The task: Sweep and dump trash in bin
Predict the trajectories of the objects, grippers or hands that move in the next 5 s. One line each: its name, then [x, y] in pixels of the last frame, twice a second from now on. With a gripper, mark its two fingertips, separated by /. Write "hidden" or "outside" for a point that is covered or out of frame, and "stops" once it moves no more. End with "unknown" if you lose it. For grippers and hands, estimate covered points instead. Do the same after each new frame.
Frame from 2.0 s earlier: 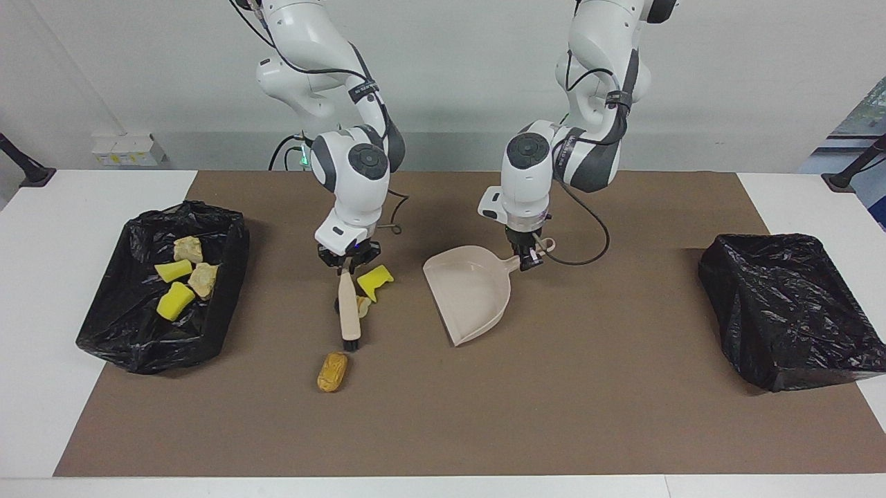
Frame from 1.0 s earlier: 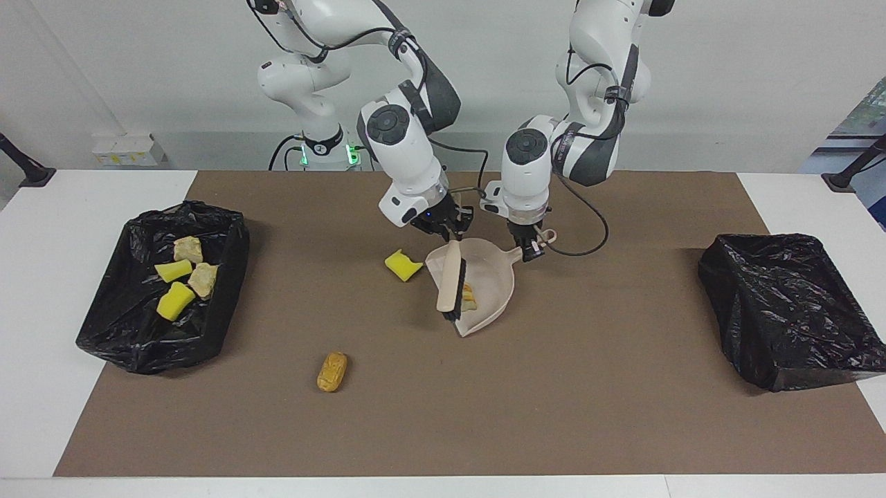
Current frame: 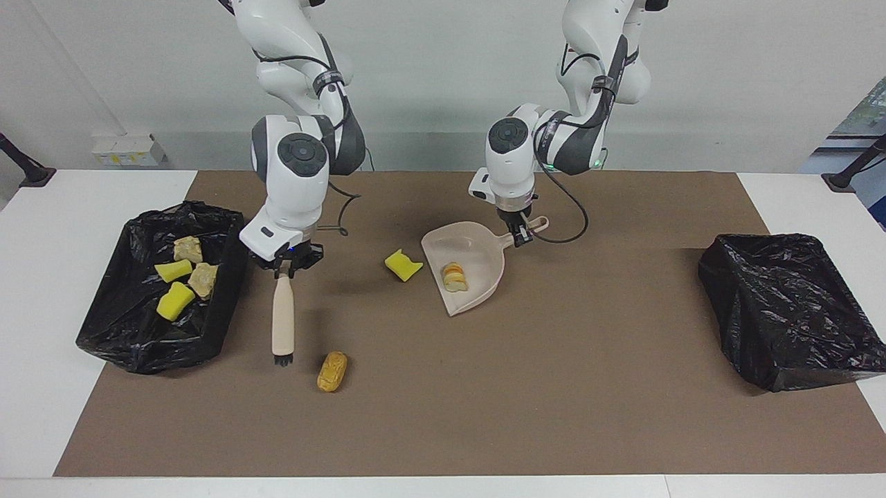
beige hand brush: [282, 314] [291, 344] [354, 328] [400, 296] [417, 285] [402, 315] [419, 322] [442, 291] [417, 265] [370, 266] [382, 247]
beige dustpan: [467, 263] [467, 263] [467, 264] [468, 266] [481, 275] [500, 287] [504, 290] [500, 288] [487, 278] [475, 269] [476, 265]
small striped croissant: [454, 277] [454, 277] [454, 278] [457, 280] [473, 290] [494, 303] [500, 307] [504, 298] [504, 283] [491, 275] [492, 271]
golden oval bread roll: [332, 372] [332, 372] [390, 352] [448, 335] [458, 338] [460, 346] [468, 336] [486, 307] [477, 285] [464, 275] [464, 271]
robot's left gripper: [513, 236]/[518, 246] [513, 236]/[519, 246] [513, 236]/[519, 245] [513, 237]/[519, 246] [524, 240]/[531, 248] [537, 246]/[546, 254] [541, 251]/[550, 258] [541, 251]/[549, 259] [532, 247]/[539, 256] [521, 242]/[527, 252] [522, 238]/[528, 248]
robot's right gripper: [279, 275]/[291, 275] [274, 308]/[286, 306] [336, 300]/[346, 296] [378, 278]/[386, 273] [393, 270]/[399, 265] [377, 297]/[385, 291] [396, 311]/[402, 304] [419, 282]/[423, 275] [389, 252]/[396, 245] [353, 240]/[363, 237] [380, 217]/[389, 217]

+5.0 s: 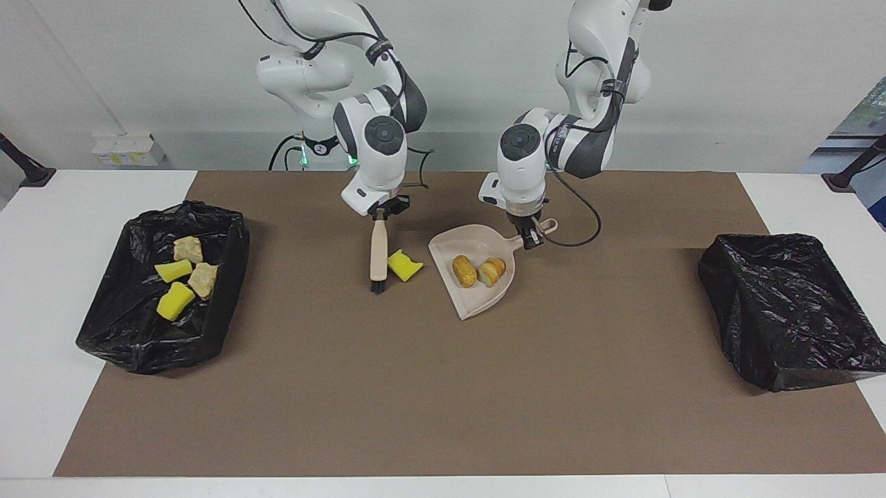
beige hand brush: [379, 248] [426, 242] [432, 242] [406, 241] [358, 246] [411, 222] [448, 204] stops
beige dustpan: [476, 266] [481, 265] [487, 268] [491, 272] [548, 281] [680, 280] [797, 275] [855, 276] [869, 269] [847, 259] [737, 286]
yellow and green sponge: [404, 266] [448, 271] [466, 275] [464, 279] [522, 287] [654, 284] [765, 276] [800, 281] [759, 293] [759, 293] hidden
small striped croissant: [491, 271] [495, 271] [503, 280] [506, 285] [566, 294] [704, 295] [827, 288] [862, 286] [815, 293] stops
golden oval bread roll: [464, 271] [470, 271] [483, 283] [484, 286] [544, 295] [681, 294] [799, 285] [837, 293] [796, 314] stops
robot's left gripper: [522, 239]/[528, 248] [527, 240]/[531, 250] [539, 251]/[542, 261] [541, 256]/[545, 266] [600, 262]/[605, 273] [733, 259]/[742, 270] [861, 242]/[874, 253] outside outside outside [794, 240]/[808, 251]
robot's right gripper: [377, 218]/[386, 218] [425, 218]/[434, 216] [422, 223]/[431, 220] [392, 217]/[401, 214] [349, 216]/[358, 215] [401, 197]/[411, 196] [442, 179]/[451, 179] [451, 185]/[460, 185] [453, 188]/[462, 187] [444, 192]/[469, 192] [392, 209]/[432, 205]

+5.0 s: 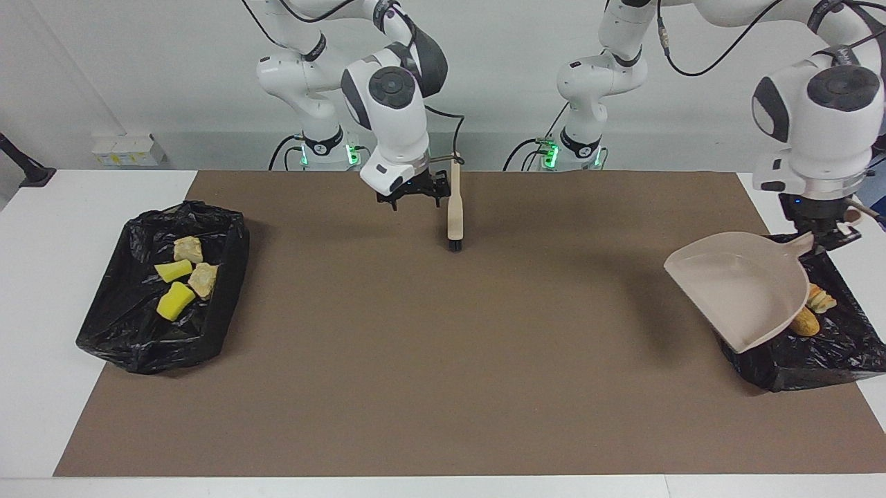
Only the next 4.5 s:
beige dustpan: [745, 285] [608, 308] [540, 318] [503, 321] [491, 320] stops
robot's left gripper: [803, 239]/[817, 250] [632, 253]/[646, 260] [541, 261]/[554, 264] [495, 270]/[508, 271] [482, 268]/[497, 270] [508, 272]/[546, 271] [583, 265]/[623, 265] [640, 221]/[685, 224] [667, 168]/[716, 172] [673, 161]/[723, 164]
robot's right gripper: [395, 209]/[435, 205] [337, 226]/[379, 216] [324, 224]/[367, 214] [236, 216]/[285, 210] [168, 196]/[219, 196] [173, 171]/[225, 172] [170, 172]/[221, 174] [182, 201]/[233, 203] [192, 200]/[243, 201] [193, 199]/[245, 201]

